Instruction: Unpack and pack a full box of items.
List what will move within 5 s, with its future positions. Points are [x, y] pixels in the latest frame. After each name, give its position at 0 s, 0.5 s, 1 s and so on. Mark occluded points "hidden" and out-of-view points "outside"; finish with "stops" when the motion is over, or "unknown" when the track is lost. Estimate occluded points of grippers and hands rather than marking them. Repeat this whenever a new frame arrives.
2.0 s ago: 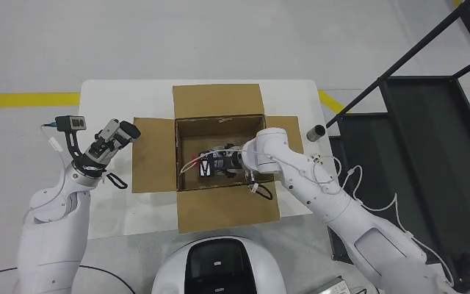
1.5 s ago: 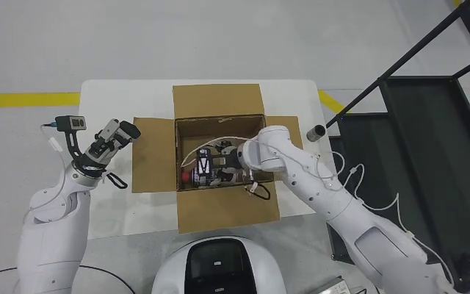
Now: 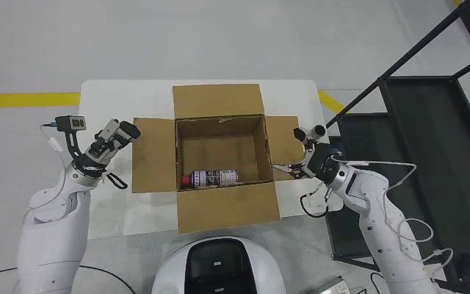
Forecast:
round metal flange: hidden [315, 161] [315, 161] [315, 161] [315, 161] [314, 161] [318, 156] [328, 142] [283, 136] [272, 138] [254, 137]
robot's right gripper: [286, 150] [324, 154] [323, 158] [319, 163] [318, 162] [315, 162] [317, 156] [326, 145] [278, 141] [276, 141] [246, 141]

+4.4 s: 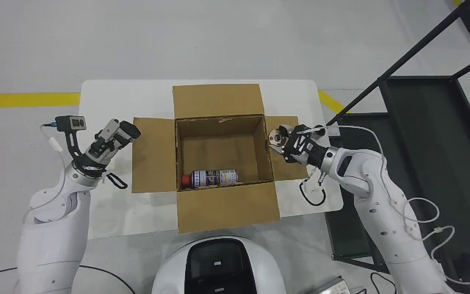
round metal flange: [276, 138] [254, 137] hidden hidden [231, 160] stops
robot's right gripper: [276, 141] [256, 140] [237, 150] [231, 155] [227, 155] [228, 162] [282, 154] [284, 152] [318, 135] stops

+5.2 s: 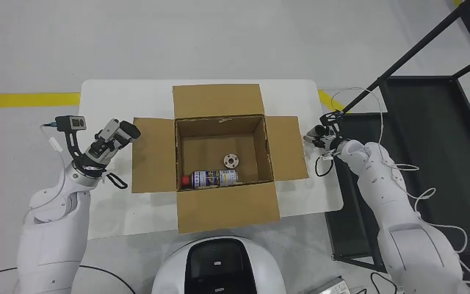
dark metal tube: [316, 133] [308, 132] [310, 129] [321, 121] [278, 122] [247, 127] [227, 138] [227, 138] [220, 143] [213, 147] [213, 149]
robot's right gripper: [315, 136] [311, 134] [313, 132] [325, 124] [284, 127] [249, 132] [230, 142] [230, 142] [215, 147] [213, 150] [211, 149]

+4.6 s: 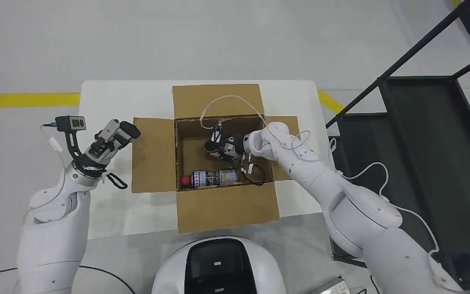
robot's left gripper: [124, 126] [124, 126] [124, 126] [115, 125] [127, 130] [151, 131] [186, 136] [202, 144] [195, 138] [189, 137] [193, 139]
robot's right gripper: [214, 151] [210, 149] [222, 161] [253, 160] [253, 160] [275, 153] [327, 136] [305, 144] [293, 145] [255, 161] [251, 163]

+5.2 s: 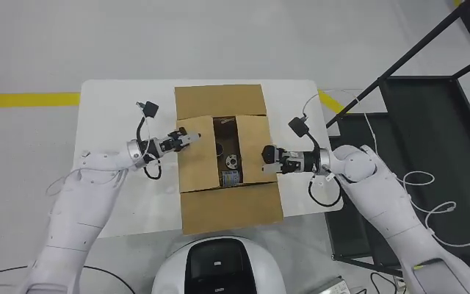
robot's left gripper: [192, 136] [147, 96] [156, 89] [175, 89] [175, 89] [184, 95] [181, 87] [180, 97] [175, 121] [176, 128] [160, 112]
robot's right gripper: [265, 161] [289, 183] [273, 204] [269, 201] [274, 188] [275, 185] [277, 179] [274, 164] [265, 153] [264, 158] [269, 165]

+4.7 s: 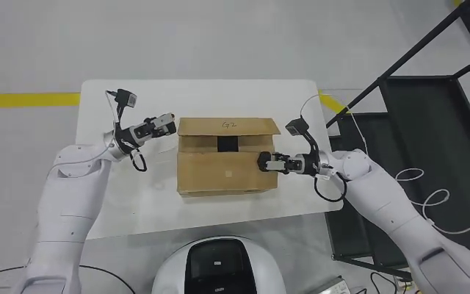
robot's left gripper: [172, 121] [177, 109] [203, 121] [200, 136] [191, 142] [181, 139] [178, 138] [156, 159] [153, 161] [160, 166] [152, 164]
robot's right gripper: [265, 164] [271, 165] [273, 156] [267, 145] [264, 143] stops

